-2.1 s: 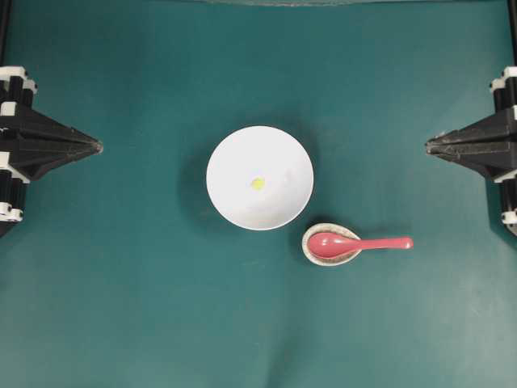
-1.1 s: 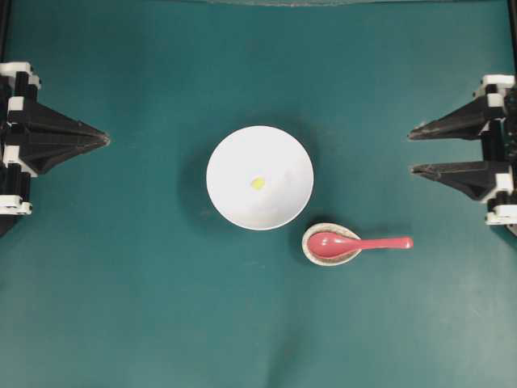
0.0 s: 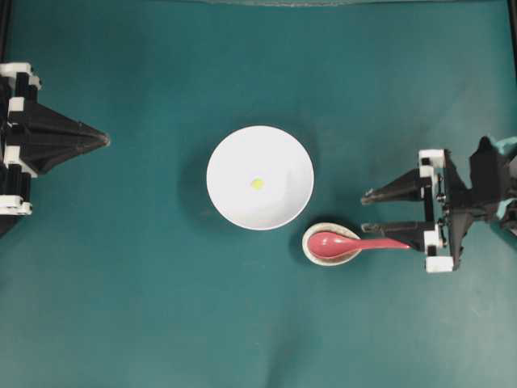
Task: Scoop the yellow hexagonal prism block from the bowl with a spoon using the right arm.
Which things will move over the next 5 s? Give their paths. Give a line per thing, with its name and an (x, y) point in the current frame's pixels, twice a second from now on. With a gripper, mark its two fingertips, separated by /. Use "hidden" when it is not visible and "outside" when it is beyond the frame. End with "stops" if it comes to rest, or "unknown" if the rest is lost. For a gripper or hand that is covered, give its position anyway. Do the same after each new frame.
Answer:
red spoon: (357, 244) (357, 244) (357, 244) (357, 244) (356, 245) (353, 243) (344, 233) (334, 221) (328, 190) (322, 161) (320, 163)
right gripper: (362, 200)/(361, 227) (360, 231)/(362, 257) (360, 234)/(362, 259) (361, 235)/(362, 257) (362, 237)/(362, 255) (360, 236)/(360, 250) (351, 225)/(351, 239) (342, 213)/(343, 227) (338, 181)/(339, 195) (335, 151)/(334, 165) (332, 153)/(331, 165)

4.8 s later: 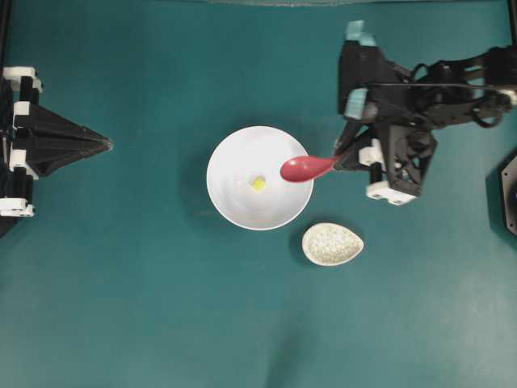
red spoon: (322, 165) (317, 160) (309, 160) (304, 164) (301, 168) (299, 171) (297, 174) (291, 176) (282, 178) (268, 178) (257, 176)
yellow hexagonal block: (258, 183) (258, 183) (258, 183) (258, 183) (258, 183) (258, 183) (258, 183) (254, 183) (247, 181) (233, 178) (229, 174)
right gripper: (334, 154)/(334, 167) (328, 151)/(327, 162) (319, 152)/(318, 162) (313, 156)/(312, 166) (310, 159)/(309, 170) (308, 162)/(307, 173) (306, 166)/(306, 176) (301, 168)/(301, 179) (293, 170)/(292, 181) (282, 171)/(281, 182) (273, 170)/(273, 180)

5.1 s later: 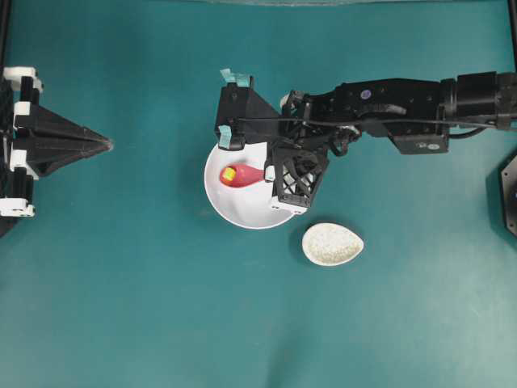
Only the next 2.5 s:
red spoon: (255, 175) (252, 174) (251, 172) (264, 170) (270, 170) (271, 167)
yellow hexagonal block: (229, 174) (225, 172) (224, 170) (236, 167) (242, 167) (242, 164)
right gripper: (272, 170)/(271, 180) (269, 169)/(268, 179) (268, 167)/(267, 178) (276, 164)/(273, 175) (283, 164)/(281, 177) (284, 160)/(283, 173)

